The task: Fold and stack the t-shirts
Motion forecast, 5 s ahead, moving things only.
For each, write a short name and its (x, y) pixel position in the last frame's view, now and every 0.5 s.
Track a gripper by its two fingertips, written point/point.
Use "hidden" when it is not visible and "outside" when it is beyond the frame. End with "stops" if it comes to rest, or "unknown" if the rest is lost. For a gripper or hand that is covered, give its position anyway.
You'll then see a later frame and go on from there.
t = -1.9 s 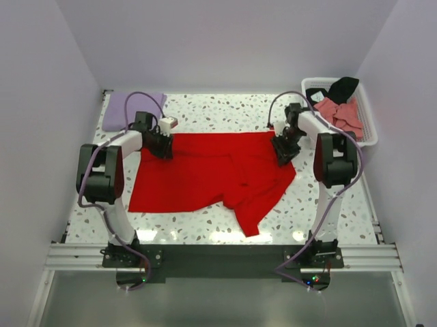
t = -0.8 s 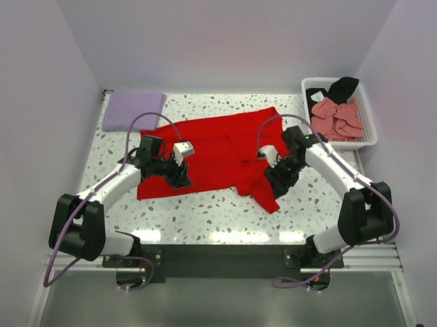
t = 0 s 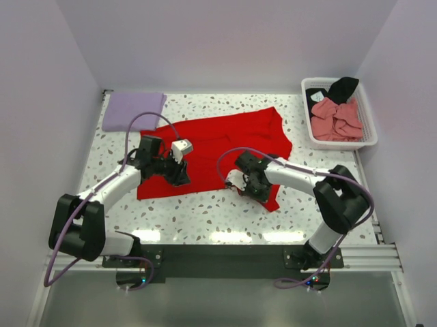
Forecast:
robot's left gripper: (186, 176)/(190, 181) (188, 172)/(191, 176) (188, 171)/(191, 175) (187, 169)/(191, 173) (187, 169)/(191, 173) (184, 169)/(187, 174) (177, 176)/(181, 180) (164, 177)/(168, 180) (158, 171)/(162, 173) (155, 163)/(159, 168) (155, 177)/(159, 182)
robot's right gripper: (263, 201)/(263, 201) (269, 164)/(269, 164) (272, 155)/(278, 149) (255, 183)/(262, 174) (256, 177)/(260, 172) (266, 185)/(266, 185) (259, 212)/(260, 208) (263, 186)/(266, 181) (264, 171)/(269, 166) (269, 178)/(274, 169) (273, 199)/(275, 189)

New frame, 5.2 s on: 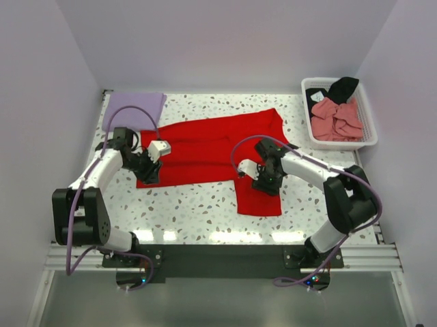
robot's left gripper: (155, 176)/(159, 182) (154, 177)/(157, 182) (154, 181)/(156, 187) (154, 182)/(156, 188) (147, 189)/(147, 195) (147, 195)/(147, 198) (146, 200)/(146, 205) (145, 201)/(145, 207) (145, 204)/(145, 206) (144, 204)/(144, 204) (143, 198)/(143, 202)
robot's right gripper: (271, 195)/(272, 186) (272, 195)/(273, 186) (276, 206)/(277, 197) (275, 198)/(275, 190) (276, 199)/(276, 194) (278, 201)/(278, 197) (280, 207)/(281, 200) (280, 205)/(280, 205) stops

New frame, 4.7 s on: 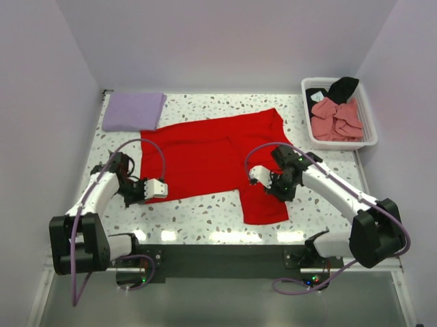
red t-shirt: (218, 163) (218, 163) (218, 165) (218, 167) (218, 165) (217, 157) (216, 152) stops
robot's left gripper: (143, 203)/(143, 203) (143, 198)/(143, 202) (143, 202)/(143, 205) (143, 203)/(143, 203) (142, 195)/(142, 195) (144, 177)/(144, 177) (142, 164)/(142, 164) (142, 162)/(142, 162) (140, 158)/(140, 158) stops
robot's right gripper: (280, 201)/(280, 201) (280, 203)/(280, 203) (280, 203)/(280, 203) (281, 203)/(281, 203) (280, 191)/(280, 191) (276, 158)/(276, 158) (269, 135)/(269, 135) (265, 131)/(265, 131) (268, 130)/(268, 130) (267, 123)/(267, 123) (263, 123)/(263, 123)

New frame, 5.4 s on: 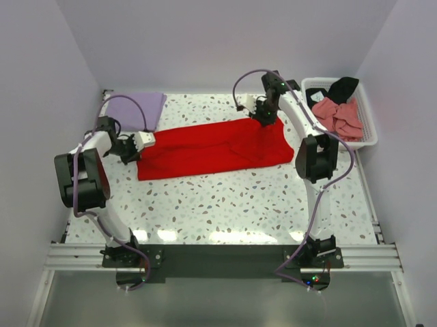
red t-shirt: (216, 149) (216, 149) (216, 148) (216, 148) (216, 153) (215, 159) (215, 160) (215, 162) (212, 171) stops
robot's left gripper: (140, 159)/(140, 159) (141, 156)/(141, 156) (131, 153)/(142, 163) (134, 168)/(144, 172) (141, 174)/(141, 174) (135, 179)/(144, 185) (163, 151)/(172, 161) (158, 171)/(166, 179) (157, 175)/(164, 185) (207, 164)/(210, 176) (209, 162)/(213, 174)
robot's right gripper: (263, 125)/(263, 125) (264, 132)/(264, 131) (278, 144)/(284, 136) (281, 153)/(286, 150) (289, 165)/(289, 165) (292, 175)/(297, 171) (281, 163)/(287, 160) (287, 175)/(287, 175) (289, 186)/(294, 183) (271, 159)/(274, 158) (268, 163)/(271, 163)

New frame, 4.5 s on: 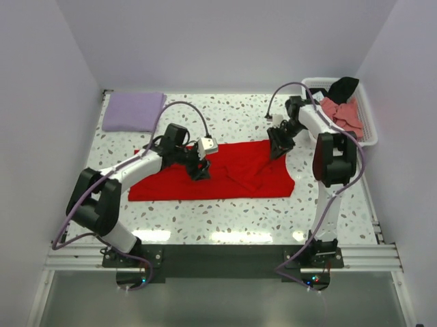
robot's left gripper: (207, 164)/(210, 176) (209, 162)/(213, 174) (209, 162)/(214, 174) (214, 163)/(218, 175) (220, 167)/(223, 178) (262, 183)/(260, 194) (263, 177)/(263, 188) (258, 175)/(258, 178) (254, 176)/(254, 176) (235, 151)/(235, 153) (212, 136)/(216, 143)
robot's right gripper: (271, 159)/(274, 158) (268, 163)/(271, 163) (271, 168)/(273, 168) (271, 163)/(273, 163) (268, 165)/(272, 165) (277, 163)/(280, 163) (277, 177)/(280, 177) (278, 186)/(280, 186) (279, 186)/(281, 186) (279, 186)/(282, 186) (276, 178)/(279, 178)

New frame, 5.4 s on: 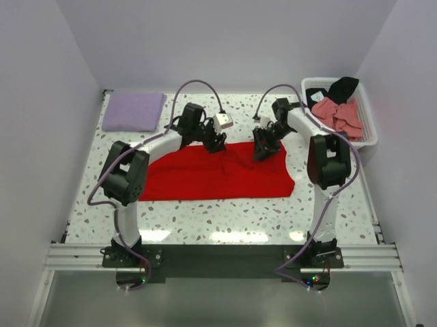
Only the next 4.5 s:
red t-shirt: (212, 171) (212, 171) (212, 171) (212, 171) (212, 171) (212, 171) (212, 171) (210, 163) (213, 158) (216, 157)
robot's left gripper: (222, 139)/(226, 148) (222, 143)/(226, 153) (224, 148)/(226, 154) (225, 155)/(225, 155) (235, 175)/(235, 175) (221, 163)/(223, 169) (176, 152)/(179, 157) (168, 164)/(169, 167) (184, 168)/(187, 173) (200, 179)/(201, 183)
robot's right gripper: (254, 161)/(259, 161) (247, 167)/(253, 168) (250, 166)/(250, 166) (254, 160)/(254, 160) (265, 158)/(265, 158) (270, 165)/(275, 162) (262, 174)/(265, 172) (264, 156)/(266, 154) (258, 117)/(264, 109) (258, 107)/(268, 100)

